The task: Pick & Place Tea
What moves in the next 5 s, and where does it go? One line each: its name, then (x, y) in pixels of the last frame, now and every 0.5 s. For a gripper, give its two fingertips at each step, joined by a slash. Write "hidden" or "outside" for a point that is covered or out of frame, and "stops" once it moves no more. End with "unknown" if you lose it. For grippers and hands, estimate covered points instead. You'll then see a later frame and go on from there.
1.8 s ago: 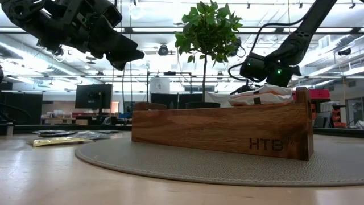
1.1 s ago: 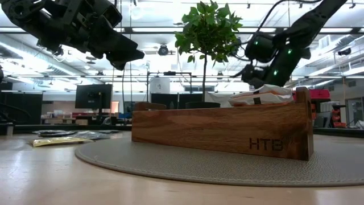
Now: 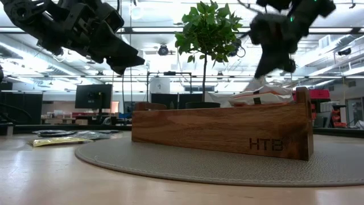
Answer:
white and orange tea packet: (254, 93) (264, 71) (267, 58) (276, 51) (274, 66) (271, 81) (265, 93) (260, 105) stops
robot's left gripper: (144, 62)/(137, 54) (145, 62)/(138, 54) (144, 63)/(138, 55) (144, 63)/(137, 56) (144, 64)/(137, 56) (143, 66)/(136, 58) (142, 67)/(136, 60) (142, 68)/(135, 60) (143, 66)/(136, 58) (145, 62)/(138, 54) (149, 37)/(142, 28)
robot's right gripper: (256, 77)/(256, 77) (258, 53)/(258, 53) (250, 23)/(250, 23) (254, 26)/(254, 26) (250, 39)/(250, 39) (249, 57)/(249, 57) (236, 63)/(241, 70) (210, 54)/(218, 72) (204, 48)/(206, 57) (213, 30)/(214, 34) (242, 20)/(241, 24)

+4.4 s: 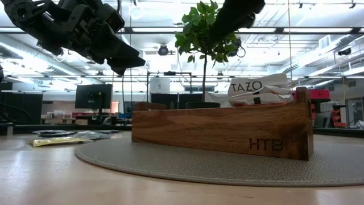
robot's left gripper: (144, 62)/(138, 55) (149, 43)/(142, 34) (135, 32)/(126, 21) (106, 24)/(94, 13) (96, 34)/(83, 22) (96, 37)/(83, 26) (96, 37)/(83, 26) (96, 38)/(83, 27) (95, 42)/(82, 31) stops
robot's right gripper: (212, 36)/(213, 40) (236, 17)/(235, 21) (256, 36)/(255, 39) (257, 41)/(256, 43) (260, 47)/(261, 49) (269, 72)/(270, 73) (273, 99)/(283, 100) (272, 102)/(285, 104) (265, 116)/(276, 116) (271, 127)/(282, 125) (272, 132)/(281, 130)

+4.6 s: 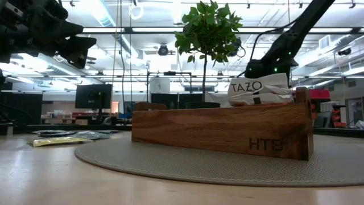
robot's right gripper: (270, 128)/(280, 126) (273, 133)/(282, 131) (278, 136)/(279, 136) (273, 124)/(273, 124) (274, 124)/(281, 121) (275, 127)/(283, 124) (280, 135)/(288, 133) (284, 135)/(285, 135) (289, 134)/(289, 134) (282, 113)/(282, 113) (281, 99)/(281, 99)

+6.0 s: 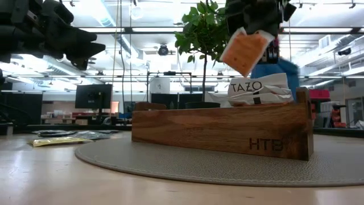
white and orange tea packet: (246, 52) (244, 41) (243, 33) (238, 28) (232, 26) (225, 24) (218, 22) (214, 13) (209, 3) (211, 6) (212, 7)
robot's left gripper: (105, 48)/(97, 39) (127, 44)/(119, 35) (164, 37)/(158, 28) (198, 33)/(192, 22) (216, 29)/(210, 16) (214, 24)/(213, 23) (200, 18)/(200, 18) (194, 9)/(194, 9) (194, 4)/(194, 4) (195, 6)/(195, 6) (196, 7)/(195, 6)
robot's right gripper: (251, 36)/(251, 36) (245, 19)/(245, 19) (249, 14)/(249, 14) (246, 10)/(246, 10) (244, 9)/(244, 9) (241, 7)/(241, 7) (242, 12)/(241, 23) outside/(223, 2) outside outside outside

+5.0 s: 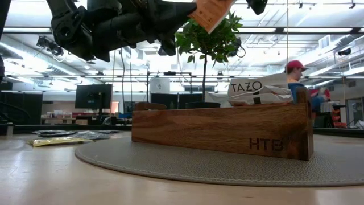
white and orange tea packet: (212, 7) (222, 15) (238, 27) (257, 46) (261, 62) (264, 77) (265, 85) (266, 86) (267, 93) (266, 102) (266, 102)
robot's left gripper: (196, 7)/(195, 6) (197, 12)/(192, 2) (190, 33)/(181, 18) (152, 45)/(148, 36) (141, 55)/(137, 48) (135, 46)/(130, 39) stops
robot's right gripper: outside (223, 5)/(223, 5) (242, 17)/(242, 17) (260, 31)/(260, 31) (262, 50)/(262, 50) (262, 73)/(262, 73) (266, 61)/(266, 61) (260, 81)/(260, 81) (261, 81)/(262, 83) (252, 72)/(254, 76) (250, 55)/(253, 56)

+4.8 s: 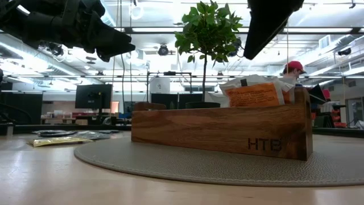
robot's right gripper: (247, 57)/(249, 59) (256, 61)/(258, 64) (251, 87)/(253, 90) (249, 97)/(250, 101) (241, 120)/(239, 120) (235, 128)/(230, 122) (237, 141)/(230, 132) (237, 142)/(234, 139) (232, 136)/(232, 136) (221, 117)/(221, 117) (209, 98)/(209, 98)

